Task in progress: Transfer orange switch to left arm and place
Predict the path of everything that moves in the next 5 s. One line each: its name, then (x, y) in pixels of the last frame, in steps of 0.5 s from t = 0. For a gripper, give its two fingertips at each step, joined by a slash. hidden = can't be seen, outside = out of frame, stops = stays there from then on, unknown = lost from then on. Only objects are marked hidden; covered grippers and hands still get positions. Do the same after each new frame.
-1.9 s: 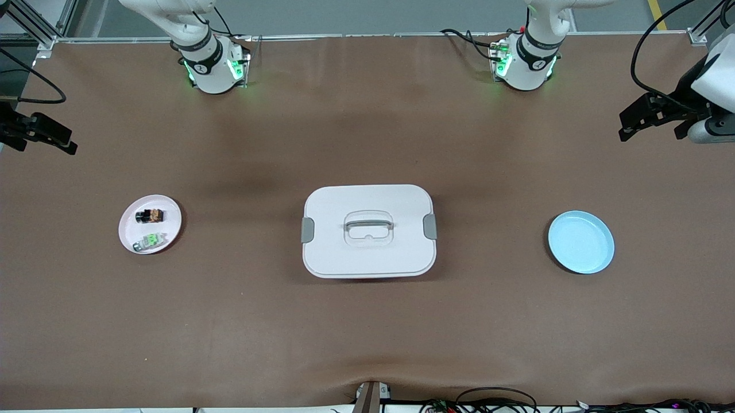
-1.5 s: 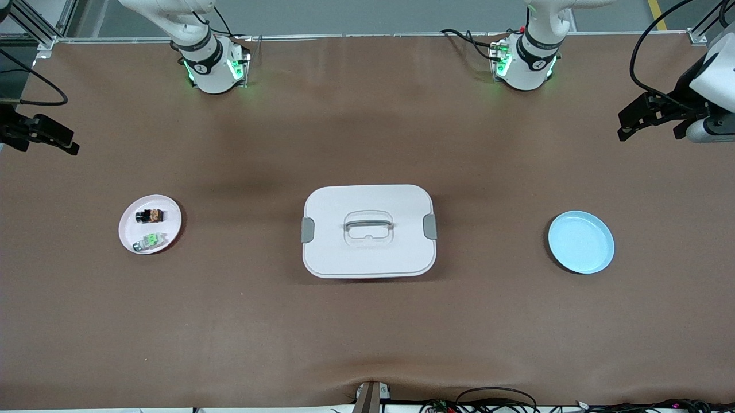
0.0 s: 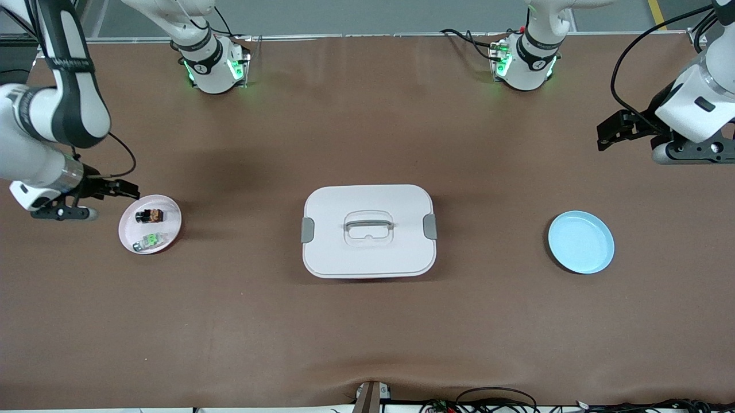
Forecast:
orange and black switch: (149, 216) (149, 216) (149, 216) (149, 216) (149, 216) (149, 215) (141, 206) (140, 185) (187, 158) (270, 133) (359, 121)
robot's left gripper: (601, 146)/(649, 146) (604, 145)/(653, 145) (606, 143)/(655, 143) (609, 144)/(658, 143) (614, 143)/(663, 141) (624, 130)/(674, 128) (627, 117)/(679, 114) (637, 112)/(688, 108) (640, 101)/(692, 97) (641, 98)/(693, 94) (626, 99)/(677, 97)
robot's right gripper: (102, 196)/(135, 196) (120, 218)/(150, 217) (123, 221)/(153, 219) (130, 220)/(159, 218) (135, 216)/(163, 214) (139, 217)/(160, 213) (131, 208)/(152, 204) (116, 183)/(139, 181) (165, 151)/(192, 154) (259, 115)/(285, 127) (352, 104)/(370, 124)

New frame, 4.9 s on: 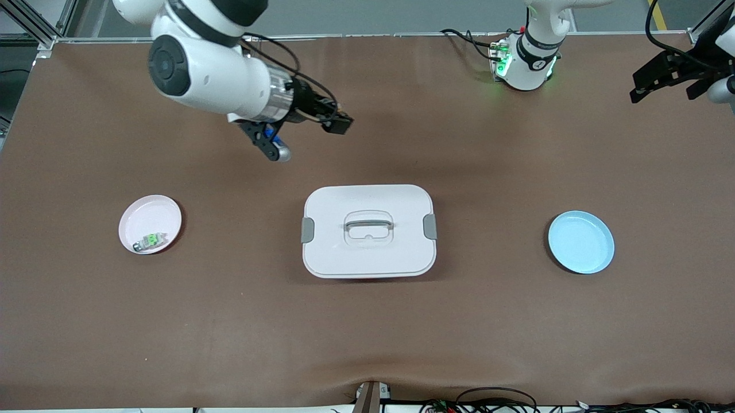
orange and black switch: (339, 120) (410, 127) (440, 133) (449, 135) (454, 137) (454, 138) (454, 140) (454, 140) (454, 140) (455, 140) (470, 145)
robot's left gripper: (634, 99)/(686, 96) (585, 101)/(631, 106) (534, 100)/(576, 114) (501, 111)/(536, 128) (491, 120)/(520, 139) (464, 124)/(492, 142) (449, 131)/(476, 148) (441, 136)/(463, 150) (443, 142)/(453, 148) (444, 143)/(453, 149) (462, 152)/(473, 158)
robot's right gripper: (329, 104)/(350, 122) (413, 112)/(424, 137) (451, 123)/(456, 149) (457, 123)/(461, 150) (457, 124)/(462, 151) (457, 125)/(461, 151) (457, 125)/(461, 152) (457, 125)/(461, 152) (457, 126)/(461, 152) (457, 126)/(461, 153) (453, 123)/(459, 158)

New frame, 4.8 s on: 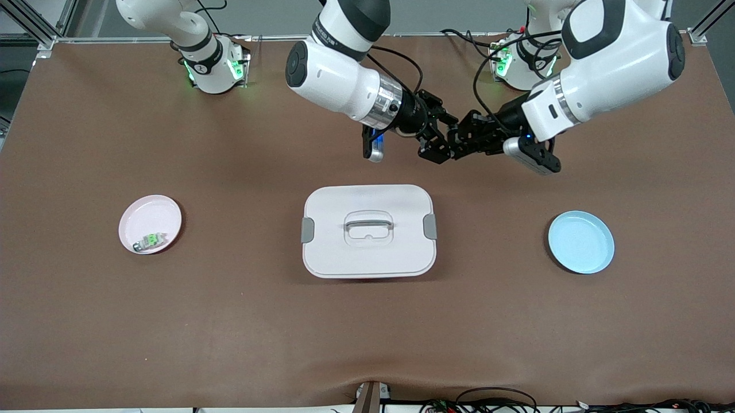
orange and black switch: (457, 141) (489, 151) (521, 165) (532, 174) hidden hidden hidden hidden hidden hidden hidden
robot's left gripper: (449, 146)/(459, 152) (482, 157)/(493, 162) (516, 174)/(528, 180) (527, 186)/(538, 194) (532, 188)/(541, 197) (548, 196)/(555, 207) (579, 220)/(584, 231) (588, 235)/(591, 246) (585, 238)/(587, 250) (583, 239)/(585, 250) (577, 237)/(579, 247)
robot's right gripper: (456, 125)/(461, 154) (452, 124)/(458, 160) (420, 118)/(431, 154) (328, 117)/(352, 145) (236, 130)/(272, 144) (160, 137)/(201, 141) (86, 134)/(127, 136) (55, 128)/(95, 132) (46, 118)/(88, 123) (36, 113)/(82, 115) (16, 117)/(63, 120)

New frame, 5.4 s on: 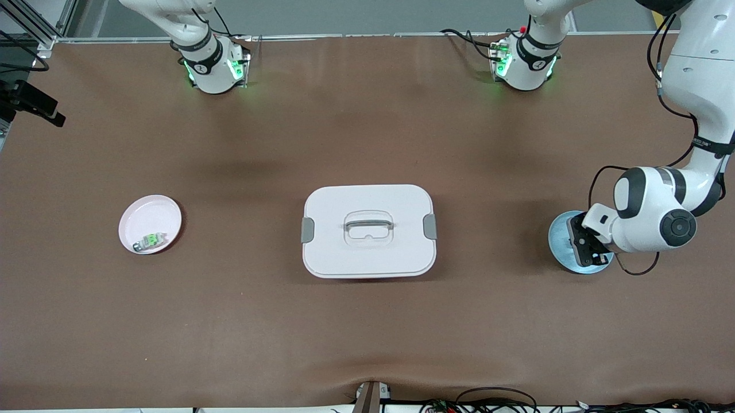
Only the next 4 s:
robot's left gripper: (571, 230)/(577, 253) (570, 232)/(586, 262) (595, 228)/(625, 251) (602, 227)/(642, 238) (602, 195)/(647, 198) (623, 170)/(672, 171) (638, 135)/(691, 133) (638, 124)/(691, 123) (633, 123)/(683, 123)

